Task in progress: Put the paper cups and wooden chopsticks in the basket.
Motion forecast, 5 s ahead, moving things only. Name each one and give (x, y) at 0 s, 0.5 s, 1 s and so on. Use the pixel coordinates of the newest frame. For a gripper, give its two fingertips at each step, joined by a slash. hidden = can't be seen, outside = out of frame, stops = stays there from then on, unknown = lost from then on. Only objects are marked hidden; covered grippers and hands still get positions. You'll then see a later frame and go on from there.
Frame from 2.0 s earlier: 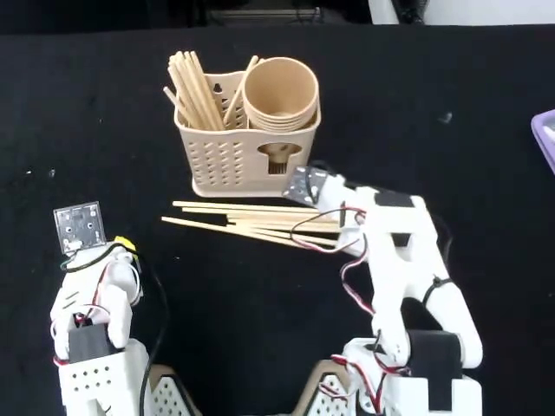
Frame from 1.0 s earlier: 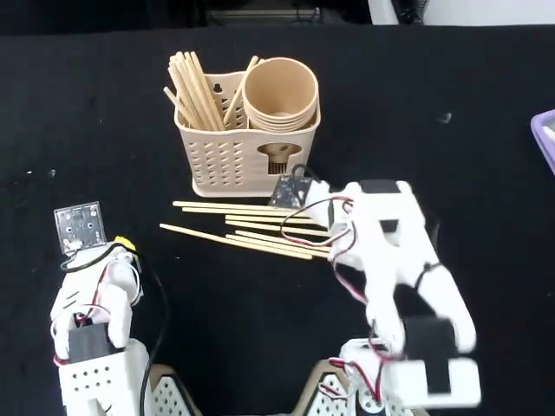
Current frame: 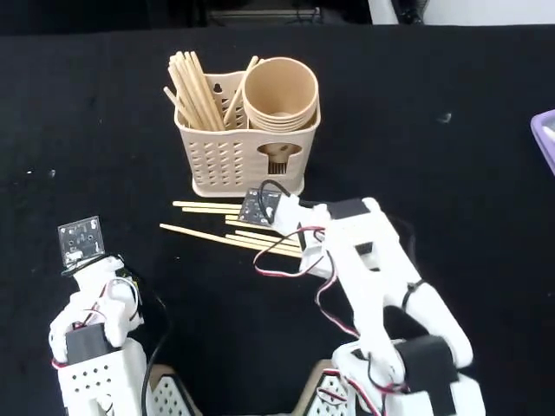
wooden chopstick: (236, 242) (236, 242) (237, 253) (238, 265) (237, 274) stops
wooden chopstick: (302, 250) (302, 250) (307, 264) (310, 277) (303, 281) (285, 261) (266, 241) (243, 208) (198, 120) (191, 70) (193, 68)
wooden chopstick: (311, 246) (311, 246) (311, 258) (311, 271) (309, 279) (291, 261) (273, 242) (249, 211) (203, 124) (194, 74) (195, 71)
left gripper: (120, 278)/(130, 277) (120, 278)/(130, 277) (120, 278)/(130, 277) (120, 278)/(130, 277) (120, 278)/(130, 277) (120, 278)/(130, 277) (120, 278)/(130, 277) (118, 277)/(128, 276) (109, 270)/(120, 269) (106, 268)/(116, 267) (106, 268)/(115, 267)
right gripper: (319, 263)/(328, 242) (316, 262)/(323, 241) (317, 270)/(322, 257) (315, 279)/(319, 271) (299, 280)/(302, 274) (274, 257)/(279, 250) (250, 234)/(256, 227) (221, 195)/(228, 189) (171, 97)/(182, 89) (161, 32)/(174, 25) (172, 50)/(185, 45)

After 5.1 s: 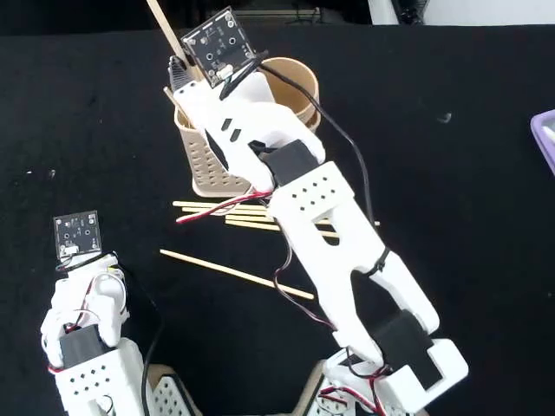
wooden chopstick: (193, 69) (206, 108) (208, 115) stops
wooden chopstick: (195, 72) (208, 108) (211, 115) stops
left gripper: (106, 268)/(115, 267) (106, 269)/(115, 268) (114, 270)/(123, 270) (154, 275)/(162, 280) (175, 267)/(183, 273) (180, 248)/(193, 258) (189, 245)/(205, 263) (203, 255)/(220, 280) (217, 265)/(234, 298) (220, 265)/(234, 297) (220, 260)/(227, 276)
right gripper: (173, 57)/(186, 52) (195, 64)/(228, 53) (320, 151)/(353, 140) (342, 201)/(373, 196) (350, 222)/(382, 218) (350, 222)/(382, 218) (353, 222)/(384, 218) (358, 221)/(389, 218) (363, 221)/(394, 218) stops

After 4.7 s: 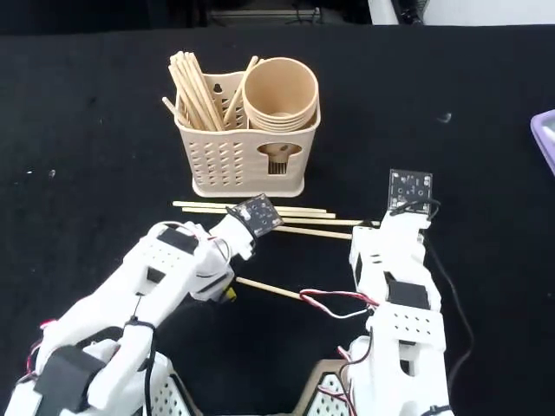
wooden chopstick: (235, 279) (228, 255) (225, 278) (224, 244) (219, 191) (212, 144) (205, 98) (219, 98) (227, 111) stops
left gripper: (221, 264)/(234, 296) (219, 257)/(222, 262) (217, 276)/(220, 282) (211, 245)/(214, 252) (205, 194)/(210, 198) (202, 147)/(210, 147) (199, 99)/(209, 97) (195, 81)/(211, 77) (124, 124)/(144, 116) (71, 184)/(92, 175) (103, 220)/(123, 218)
right gripper: (365, 221)/(395, 219) (365, 221)/(395, 219) (366, 221)/(396, 219) (371, 219)/(401, 218) (374, 217)/(404, 216) stops

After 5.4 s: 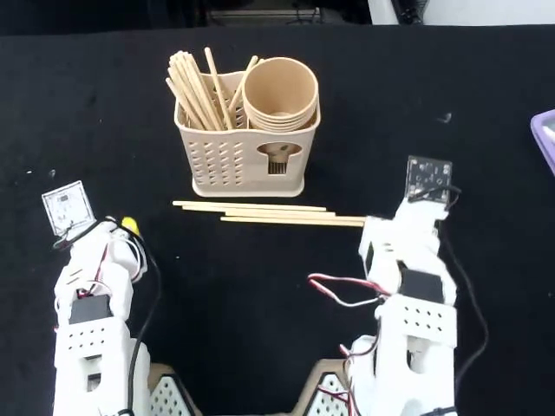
beige perforated basket: (247, 134) (247, 134) (247, 134) (247, 134) (247, 134) (247, 134) (247, 134) (245, 136) (239, 145) stops
stack of paper cups: (280, 95) (280, 95) (280, 95) (280, 95) (280, 95) (280, 95) (280, 95) (277, 98) (270, 112) stops
wooden chopstick: (250, 206) (250, 206) (250, 206) (250, 206) (250, 206) (250, 206) (251, 205) (256, 208) (256, 213) (256, 214) (257, 218)
wooden chopstick: (258, 211) (258, 211) (258, 211) (258, 211) (258, 211) (259, 211) (259, 212) (262, 220) (262, 224) stops
wooden chopstick: (302, 217) (302, 217) (302, 217) (302, 217) (302, 217) (302, 217) (302, 220) (301, 231) (300, 239) (300, 240) (299, 244)
wooden chopstick: (297, 222) (297, 222) (297, 222) (297, 222) (297, 222) (297, 222) (297, 224) (296, 236) (295, 242) (295, 243) (295, 246)
left gripper: (108, 220)/(127, 218) (120, 234)/(141, 231) (134, 255)/(158, 253) stops
right gripper: (378, 212)/(409, 211) (382, 205)/(415, 205) (375, 205)/(407, 202) (358, 216)/(387, 213) (339, 210)/(367, 204) (332, 205)/(361, 204) (323, 207)/(351, 203) (319, 224)/(347, 217) (321, 227)/(350, 218) (320, 226)/(350, 223) (323, 235)/(352, 233)

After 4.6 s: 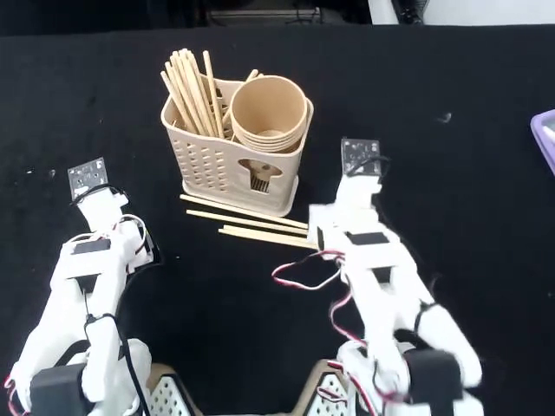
right gripper: (320, 225)/(350, 224) (324, 237)/(352, 235) (327, 244)/(353, 233) (326, 235)/(355, 225) (311, 219)/(343, 209) (296, 205)/(331, 193) (270, 209)/(305, 193) (292, 189)/(332, 178) (292, 185)/(329, 171) (275, 185)/(313, 170) (302, 175)/(342, 165)

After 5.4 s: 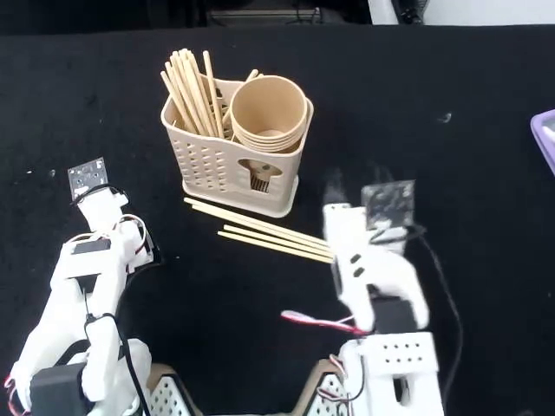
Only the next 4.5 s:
wooden chopstick: (301, 247) (301, 247) (301, 247) (301, 247) (299, 246) (296, 242) (295, 247) (295, 250) (295, 250) (291, 256)
right gripper: (334, 172)/(375, 165) (343, 224)/(379, 211) (343, 262)/(369, 241) (339, 271)/(360, 247) (333, 269)/(350, 249) (331, 269)/(339, 258) (332, 275)/(340, 263) (332, 277)/(342, 264) (331, 279)/(342, 264) (330, 285)/(337, 274)

